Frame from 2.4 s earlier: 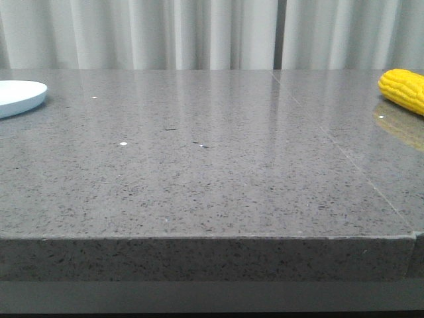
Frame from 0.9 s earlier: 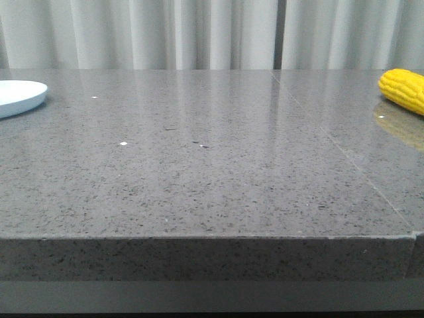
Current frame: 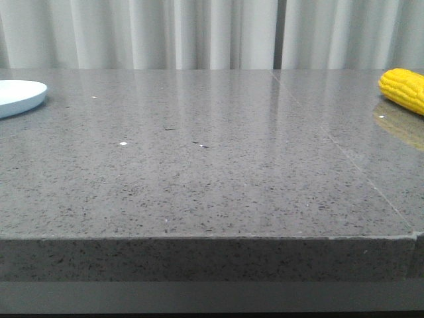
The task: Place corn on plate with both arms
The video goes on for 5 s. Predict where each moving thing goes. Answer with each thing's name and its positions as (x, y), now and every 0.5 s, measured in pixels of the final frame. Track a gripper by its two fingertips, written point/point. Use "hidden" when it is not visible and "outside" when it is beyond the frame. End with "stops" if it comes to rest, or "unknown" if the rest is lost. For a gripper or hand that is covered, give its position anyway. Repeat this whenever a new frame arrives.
light blue plate: (19, 98) (19, 98) (19, 98) (19, 98) (19, 98) (19, 98) (19, 98) (19, 98) (43, 80) (73, 57) (164, 76)
left gripper: outside outside outside outside outside outside outside outside outside (28, 53)/(20, 56) (112, 73)/(104, 77)

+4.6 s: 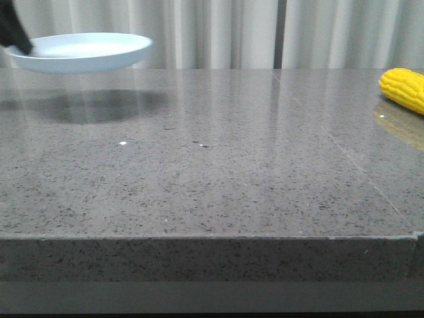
light blue plate: (79, 52) (186, 83) (197, 109) (201, 121) stops
left gripper: (28, 53)/(20, 56) (134, 79)/(126, 82) (155, 100)/(130, 104) (160, 107)/(127, 112) outside outside outside outside outside outside outside

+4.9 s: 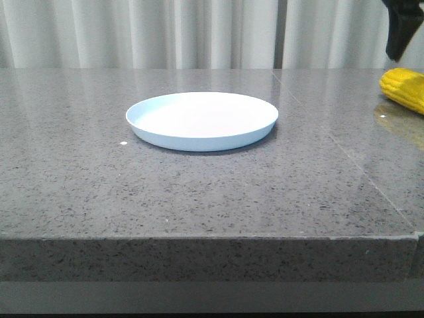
yellow corn cob: (405, 90) (405, 89) (404, 89) (396, 74) (336, 19) (223, 42) (209, 82) (203, 100) stops
right gripper: (394, 60)/(423, 56) (392, 73)/(423, 69) (391, 86)/(422, 81) (377, 82)/(409, 77) (296, 26)/(331, 22) (184, 45)/(222, 40) (173, 79)/(218, 79) outside outside outside outside

